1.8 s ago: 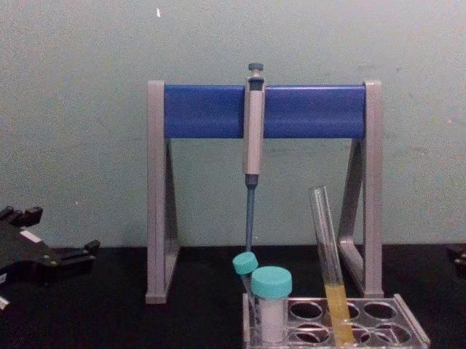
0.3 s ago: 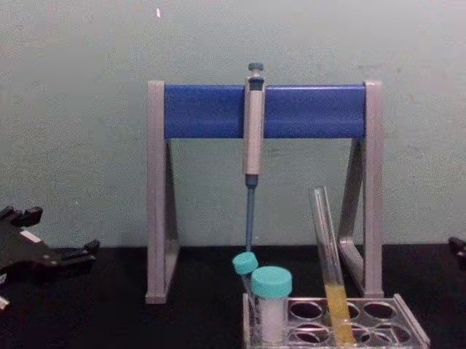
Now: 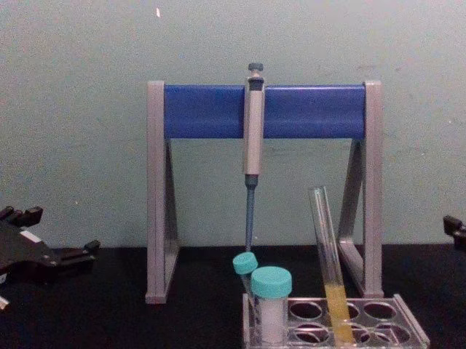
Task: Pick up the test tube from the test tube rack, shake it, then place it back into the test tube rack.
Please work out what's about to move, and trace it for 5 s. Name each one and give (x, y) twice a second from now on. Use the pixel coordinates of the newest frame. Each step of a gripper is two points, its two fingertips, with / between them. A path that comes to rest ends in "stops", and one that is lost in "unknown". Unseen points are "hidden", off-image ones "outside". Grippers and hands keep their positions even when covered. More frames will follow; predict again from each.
glass test tube with yellow liquid: (332, 270) (332, 270) (332, 270) (332, 270) (332, 270) (332, 270) (332, 270) (332, 270) (332, 270) (335, 268) (341, 247)
robot's right gripper: (449, 222)/outside (391, 198)/(441, 166) (329, 213)/(373, 183) (306, 225)/(348, 198) (294, 237)/(337, 212) (296, 234)/(340, 211) (296, 233)/(340, 211) (300, 231)/(334, 213) (313, 225)/(325, 219) (314, 225)/(325, 219) (322, 202)/(333, 198)

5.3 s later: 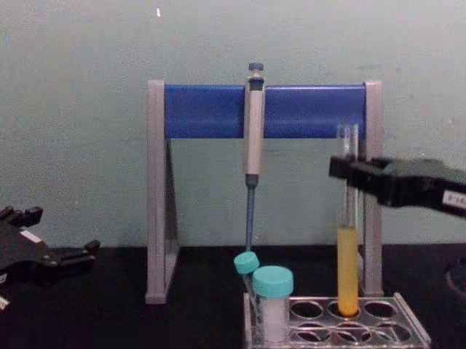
glass test tube with yellow liquid: (348, 220) (376, 155) (370, 151) (379, 152) (410, 158) (441, 165) (450, 172) (445, 180) (440, 187) (429, 192) (414, 195)
robot's right gripper: (336, 164)/(346, 160) (369, 99)/(380, 97) (375, 108)/(387, 104) (339, 97)/(350, 95) (371, 113)/(377, 112) (438, 137)/(448, 130) (397, 96)/(410, 90) (361, 95)/(370, 95) (413, 123)/(421, 122) (400, 111)/(412, 106) (344, 102)/(353, 101)

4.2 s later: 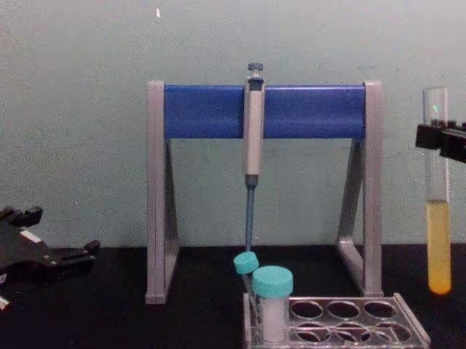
glass test tube with yellow liquid: (438, 190) (423, 193) (408, 196) (403, 193) (392, 171) (372, 172) (363, 194) (353, 216) (344, 233) (338, 246) (334, 257)
robot's right gripper: (420, 132)/(430, 127) (377, 103)/(388, 100) (343, 104)/(352, 104) (389, 135)/(398, 130) (380, 109)/(392, 104) (361, 112)/(372, 109) (359, 137)/(369, 134) (342, 163)/(352, 159) (333, 178)/(343, 173) (323, 196)/(332, 192) (317, 210)/(327, 205)

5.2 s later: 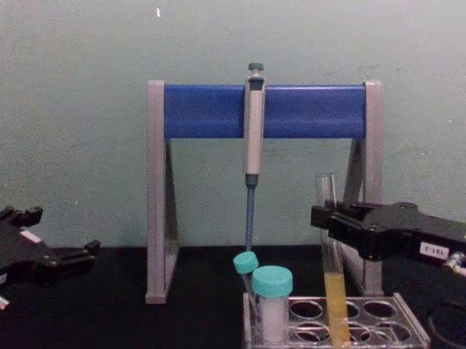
robot's right gripper: (317, 213)/(327, 208) (316, 220)/(326, 215) (316, 225)/(326, 220) (317, 224)/(327, 219) (312, 226)/(329, 217) (302, 232)/(337, 212) (299, 229)/(340, 207) (351, 146)/(401, 132) (416, 227)/outside (421, 257)/outside (419, 253)/outside

